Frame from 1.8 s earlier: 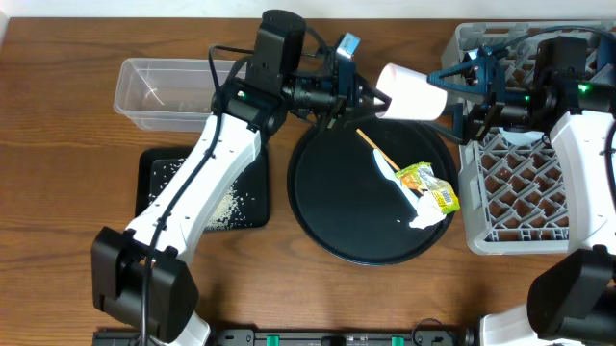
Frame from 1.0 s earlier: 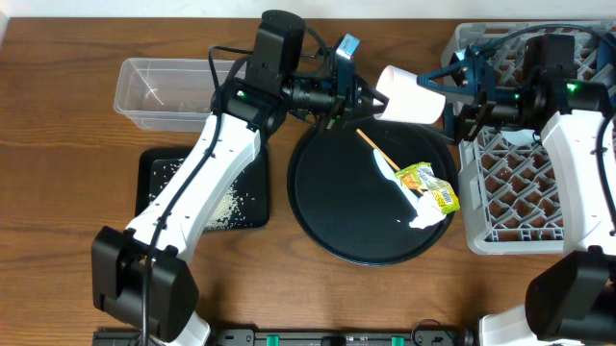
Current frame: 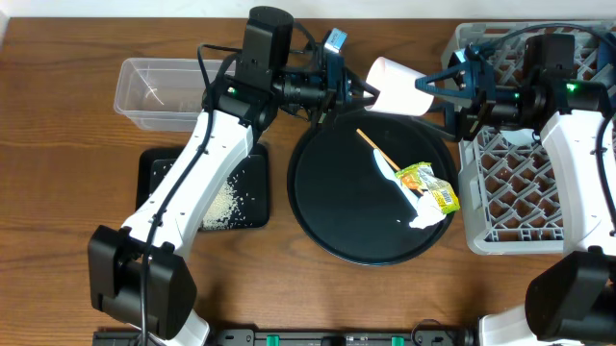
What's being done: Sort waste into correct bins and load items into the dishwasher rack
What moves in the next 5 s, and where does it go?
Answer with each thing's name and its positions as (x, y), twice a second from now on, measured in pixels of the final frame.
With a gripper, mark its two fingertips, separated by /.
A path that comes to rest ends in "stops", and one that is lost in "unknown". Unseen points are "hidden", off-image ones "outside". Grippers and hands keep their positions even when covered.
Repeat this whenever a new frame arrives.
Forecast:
pink cup: (398, 87) (399, 89) (399, 90) (396, 95) (405, 99) (483, 98) (552, 111) (584, 139) (579, 156) (577, 163) (577, 164)
left gripper: (379, 92)/(375, 101) (380, 96)/(377, 104) (380, 98)/(377, 106) (375, 87)/(373, 104) (364, 103)/(370, 119) (323, 118)/(323, 136) (299, 131)/(294, 150) (298, 136)/(295, 157) (301, 135)/(300, 157) (331, 150)/(328, 174) (381, 176)/(375, 202)
right gripper: (416, 84)/(412, 117) (416, 81)/(415, 116) (417, 80)/(417, 115) (414, 84)/(419, 117) (420, 87)/(430, 116) (495, 89)/(504, 116) (562, 102)/(569, 128) (592, 125)/(601, 149) (586, 133)/(603, 158) (580, 137)/(604, 163) (578, 140)/(606, 165)

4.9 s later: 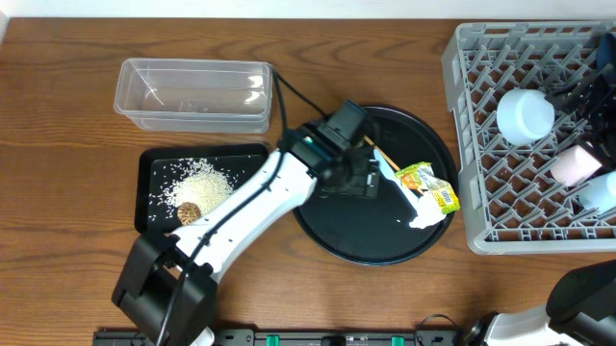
left gripper: (372, 168)/(367, 194) (421, 205)/(408, 232) (443, 212)/(426, 239) (443, 207)/(426, 236) (442, 207)/(425, 235) (439, 209)/(426, 232) (436, 212)/(428, 226) (434, 214)/(429, 222) (434, 212)/(429, 221) (431, 210)/(427, 219) (410, 195)/(406, 204)

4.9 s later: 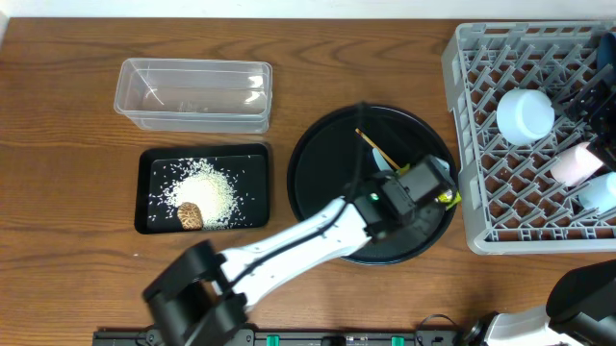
left gripper: (429, 209)/(424, 217) (331, 143)/(333, 149) (232, 77)/(241, 81) (203, 74)/(213, 78) (208, 72)/(222, 83) (282, 88)/(296, 112) (397, 145)/(403, 175) (420, 166)/(424, 201) (419, 171)/(425, 209) (421, 172)/(427, 208) (419, 176)/(423, 199)

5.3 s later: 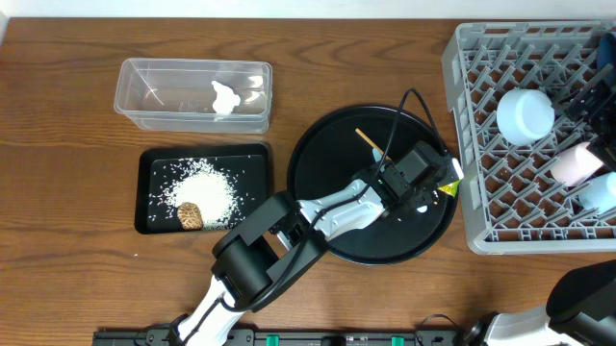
yellow-green wrapper: (430, 180) (432, 175) (424, 98) (246, 40) (195, 37) hidden hidden (176, 100) stops
left gripper: (419, 182)/(423, 190) (420, 179)/(423, 186) (409, 105)/(414, 112) (241, 53)/(249, 56) (191, 55)/(202, 58) (181, 71)/(205, 76) (181, 88)/(203, 107) (183, 107)/(197, 137) (183, 118)/(196, 149) (184, 125)/(195, 157) (184, 126)/(195, 158)
right gripper: (583, 142)/(608, 165) (583, 142)/(608, 165) (583, 142)/(608, 165) (583, 142)/(608, 165) (583, 142)/(608, 165) (583, 142)/(608, 165) (583, 142)/(608, 165) (583, 142)/(608, 165) (583, 142)/(608, 165) (583, 142)/(608, 165) (570, 138)/(592, 162)

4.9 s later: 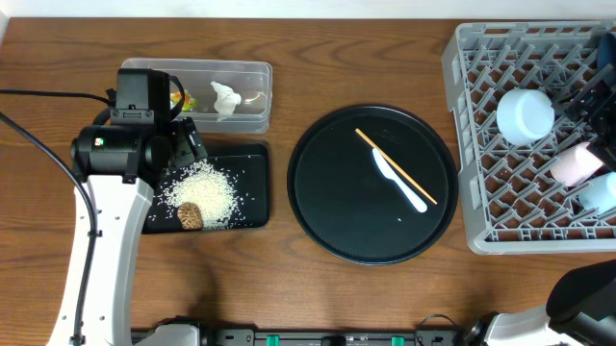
right gripper: (583, 142)/(608, 165) (515, 120)/(526, 147) (446, 97)/(443, 129) (400, 108)/(402, 142) (381, 145)/(386, 179) (384, 170)/(380, 202) (388, 175)/(378, 208) stops

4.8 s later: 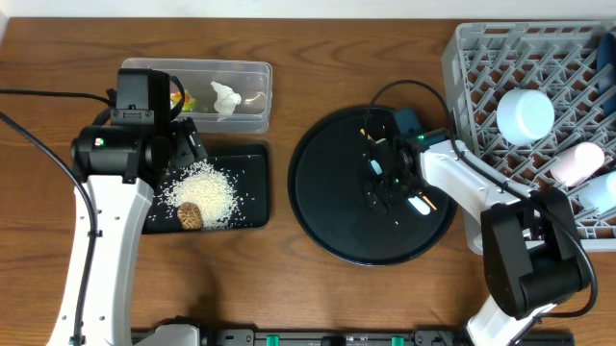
wooden chopstick: (398, 169) (399, 172) (399, 176) (402, 176) (402, 177) (402, 178) (402, 178) (399, 179) (395, 181) (402, 168) (467, 117)
pale blue plastic knife: (398, 185) (395, 190) (391, 195) (389, 199) (388, 203) (379, 210) stops
right gripper: (389, 178)/(378, 208) (390, 181)/(382, 206) (392, 184)/(387, 204) (392, 191)/(385, 204) (392, 195)/(383, 205) (398, 182)/(387, 201) (403, 171)/(391, 192) (401, 174)/(392, 188) (398, 179)/(392, 185) (406, 165)/(399, 170) (470, 124)/(464, 126)

